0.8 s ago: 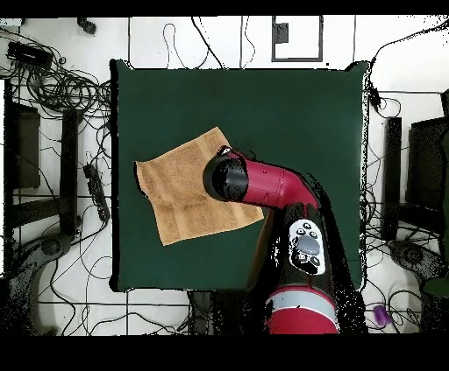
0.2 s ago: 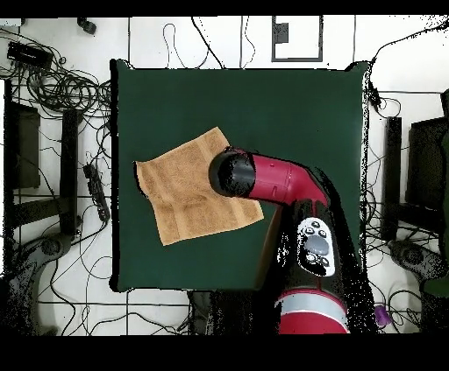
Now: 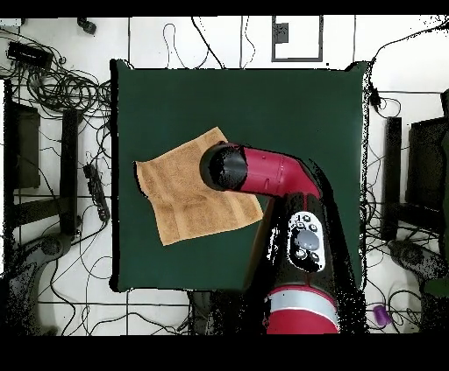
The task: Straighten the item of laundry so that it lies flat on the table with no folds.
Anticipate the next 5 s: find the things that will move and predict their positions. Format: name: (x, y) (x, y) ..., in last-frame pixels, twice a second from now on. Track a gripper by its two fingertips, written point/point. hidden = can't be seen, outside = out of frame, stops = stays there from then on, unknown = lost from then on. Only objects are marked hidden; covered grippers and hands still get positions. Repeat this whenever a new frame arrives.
orange towel: (197, 188) (197, 188) (197, 188) (197, 188) (197, 188) (197, 187) (196, 185) (195, 184) (195, 182) (200, 178) (206, 174)
gripper: (232, 146)/(245, 152) (217, 136)/(230, 141) (206, 135)/(219, 139) (204, 136)/(217, 139) (205, 137)/(217, 140) (205, 135)/(218, 139) (209, 134)/(214, 135) (212, 133)/(212, 133) (215, 130)/(215, 130) (230, 125)/(230, 125) (234, 122)/(246, 127)

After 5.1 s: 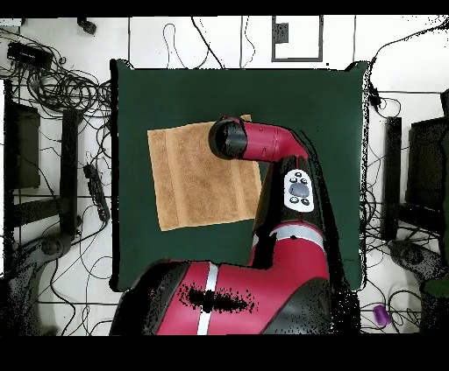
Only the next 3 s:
gripper: (235, 123)/(245, 127) (233, 122)/(245, 126) (235, 119)/(247, 123) (236, 109)/(250, 113) (237, 106)/(253, 112) (239, 106)/(256, 112) (240, 105)/(258, 112)

